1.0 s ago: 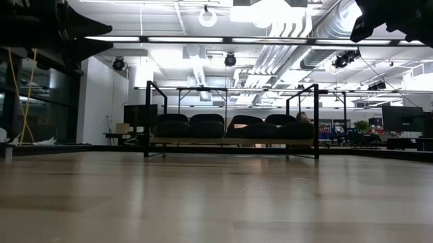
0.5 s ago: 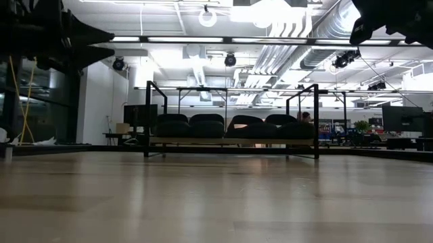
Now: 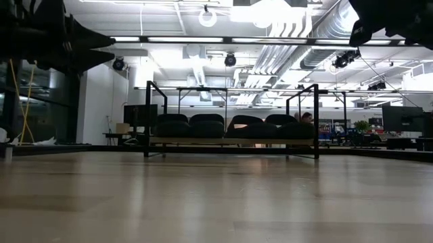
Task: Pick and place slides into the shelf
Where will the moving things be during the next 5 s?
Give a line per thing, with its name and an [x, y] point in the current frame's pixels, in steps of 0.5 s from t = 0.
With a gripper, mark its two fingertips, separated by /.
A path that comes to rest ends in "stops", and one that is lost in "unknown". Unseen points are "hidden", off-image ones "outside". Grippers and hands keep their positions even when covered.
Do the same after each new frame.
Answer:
robot's left gripper: [114, 55]/[115, 43] [114, 56]/[116, 45] [115, 60]/[116, 51] [115, 65]/[117, 58] [116, 68]/[118, 61] stops
robot's right gripper: outside [356, 0]/[346, 8] [354, 10]/[344, 17] [335, 58]/[330, 63] [341, 87]/[335, 90] stops

